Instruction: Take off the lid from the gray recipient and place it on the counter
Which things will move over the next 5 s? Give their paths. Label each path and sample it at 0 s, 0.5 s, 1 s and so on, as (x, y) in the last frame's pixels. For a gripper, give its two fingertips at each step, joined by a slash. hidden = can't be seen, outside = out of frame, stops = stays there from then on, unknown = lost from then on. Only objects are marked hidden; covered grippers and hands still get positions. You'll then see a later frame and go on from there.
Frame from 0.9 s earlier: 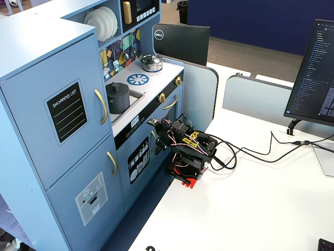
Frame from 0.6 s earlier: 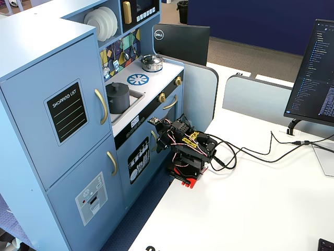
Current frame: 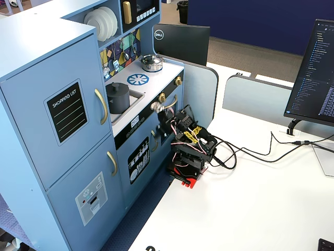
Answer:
gray round lid with knob: (117, 89) (117, 89) (117, 89) (117, 89) (117, 89) (117, 84) (134, 78) (145, 79) (145, 85) stops
black robot gripper: (161, 141)/(156, 138) (129, 93)/(137, 89) (120, 91)/(128, 85) (113, 91)/(120, 85) (110, 89)/(115, 86) (111, 83)/(116, 80) (129, 77)/(133, 75) (142, 77)/(146, 75) (140, 84)/(146, 81) (139, 83)/(148, 80) (143, 82)/(151, 79)

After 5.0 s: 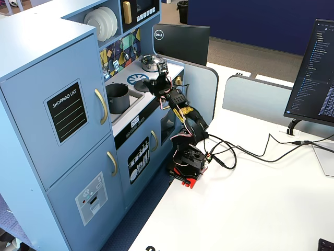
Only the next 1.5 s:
black robot gripper: (143, 82)/(151, 79) (149, 129)/(152, 123) (155, 152)/(152, 147) (156, 155)/(152, 151)

